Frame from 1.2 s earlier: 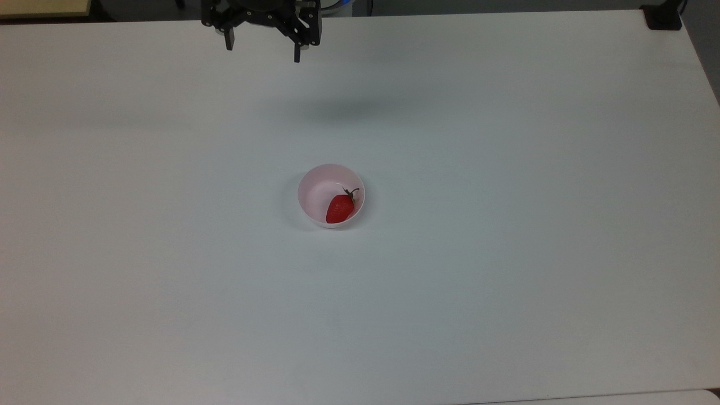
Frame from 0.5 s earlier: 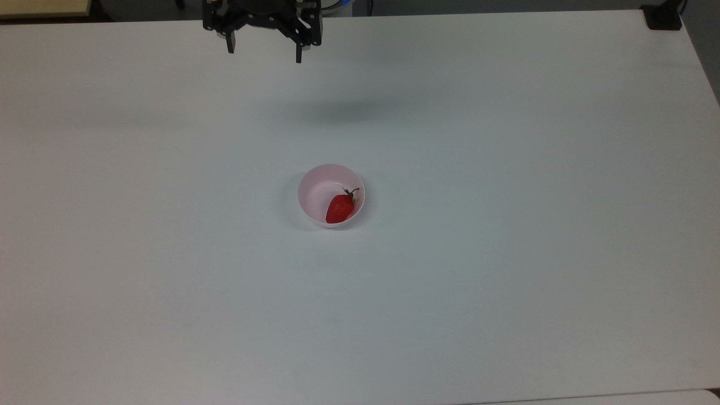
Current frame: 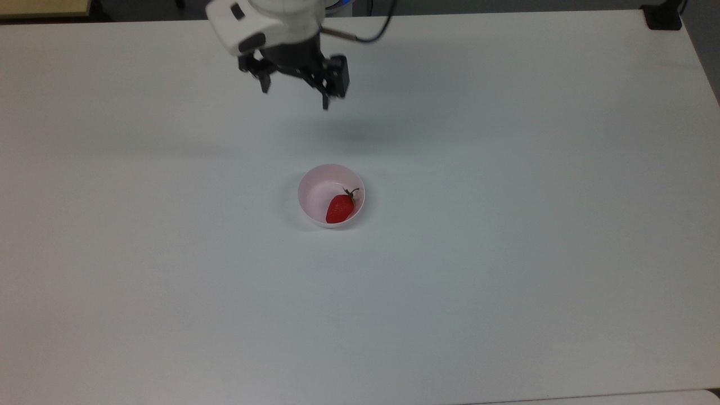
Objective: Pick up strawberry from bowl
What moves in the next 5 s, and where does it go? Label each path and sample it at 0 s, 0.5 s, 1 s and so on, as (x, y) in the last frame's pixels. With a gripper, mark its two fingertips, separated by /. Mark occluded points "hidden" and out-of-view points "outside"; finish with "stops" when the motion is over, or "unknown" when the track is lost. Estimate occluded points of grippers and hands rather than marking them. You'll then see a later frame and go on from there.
red toy strawberry: (341, 207) (341, 207) (340, 207) (338, 207) (331, 204) (328, 201) (330, 201) (330, 201) (327, 201) (323, 194) (282, 175)
gripper: (270, 91)/(324, 106) (312, 153)/(348, 180) (322, 178)/(349, 210) (324, 188)/(348, 217) (323, 190)/(346, 215) (321, 194)/(340, 213) (315, 178)/(343, 202) (320, 189)/(347, 212) (326, 196)/(342, 208) (322, 187)/(340, 199) (277, 168)/(298, 179)

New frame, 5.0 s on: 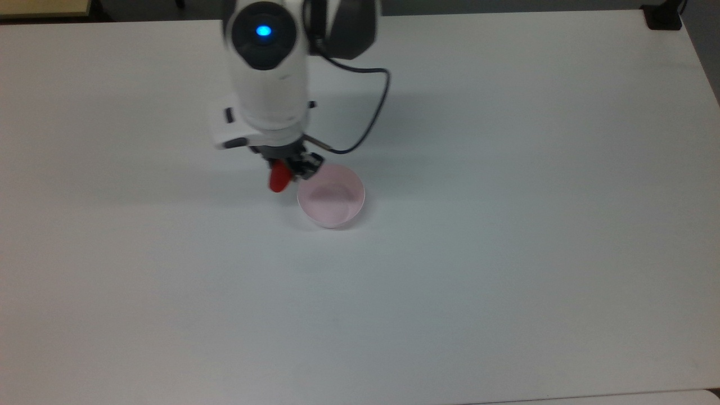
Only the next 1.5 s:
red toy strawberry: (281, 174) (206, 172) (174, 166) (165, 165)
gripper: (275, 168)/(295, 179) (184, 154)/(218, 171) (181, 123)/(233, 145) (256, 51)/(316, 66)

